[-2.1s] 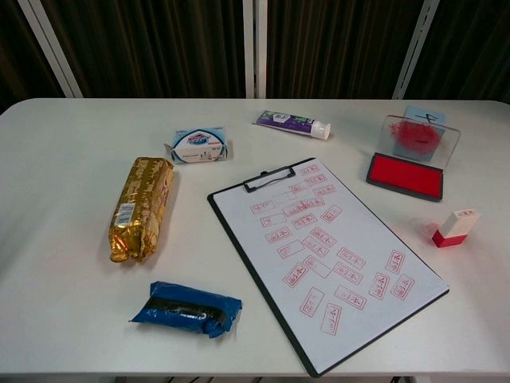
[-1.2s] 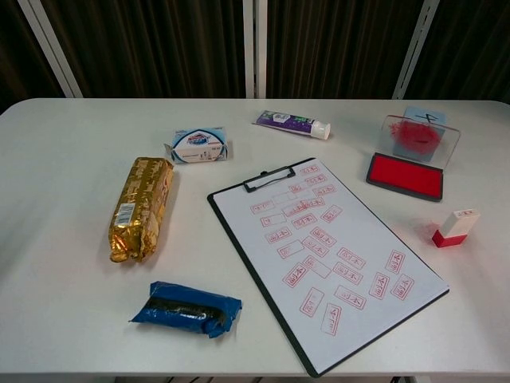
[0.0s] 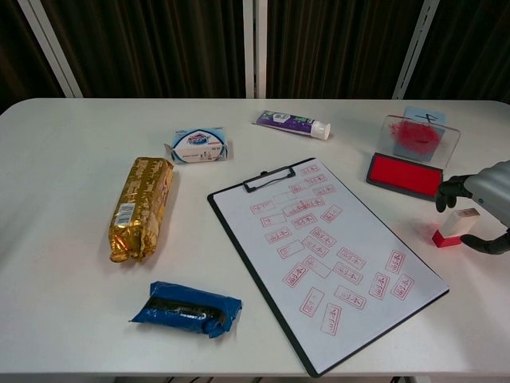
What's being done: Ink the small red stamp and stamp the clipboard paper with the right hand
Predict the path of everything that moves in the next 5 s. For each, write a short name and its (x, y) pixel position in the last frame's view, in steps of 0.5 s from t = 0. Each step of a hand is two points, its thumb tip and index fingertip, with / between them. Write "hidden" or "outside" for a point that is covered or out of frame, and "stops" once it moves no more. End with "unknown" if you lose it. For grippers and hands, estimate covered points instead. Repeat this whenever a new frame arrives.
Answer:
small red and white stamp: (456, 228) (455, 227) (454, 224) (454, 186) (444, 157) (431, 156) (421, 161) (420, 162) (419, 162) (415, 161) (410, 137)
right robot hand: (462, 238)/(441, 210) (459, 233)/(443, 215) (455, 230)/(445, 217) (454, 192)/(446, 179) (442, 162)/(435, 150) (429, 162)/(422, 150) (420, 165)/(414, 154) (419, 167)/(412, 156) (418, 168)/(410, 156) (414, 166)/(407, 154) (407, 143)/(400, 130)

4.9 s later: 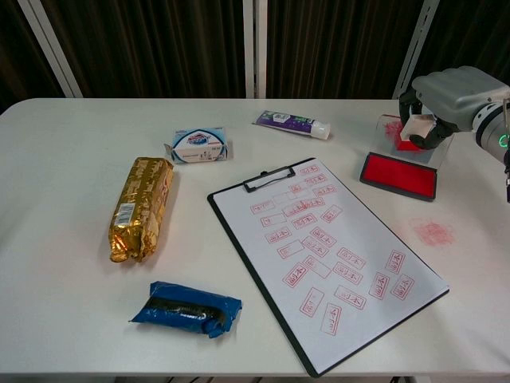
small red and white stamp: (414, 132) (391, 156) (359, 176) (344, 182) (341, 184) (340, 186) (340, 186) (340, 185) (339, 184) (337, 180) (381, 139)
right robot hand: (412, 138)/(406, 125) (389, 163)/(379, 150) (359, 182)/(348, 170) (344, 187)/(333, 175) (340, 189)/(330, 177) (339, 191)/(329, 180) (339, 193)/(329, 182) (339, 192)/(328, 182) (338, 191)/(328, 182) (337, 187)/(327, 176) (380, 147)/(369, 134)

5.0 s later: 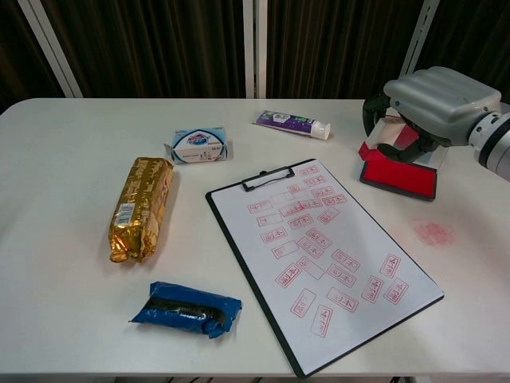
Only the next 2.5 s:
small red and white stamp: (381, 139) (448, 200) (441, 218) (441, 220) (438, 221) (437, 221)
right robot hand: (380, 147)/(369, 134) (447, 208)/(436, 196) (441, 225)/(430, 214) (443, 227)/(428, 212) (450, 227)/(417, 189) outside

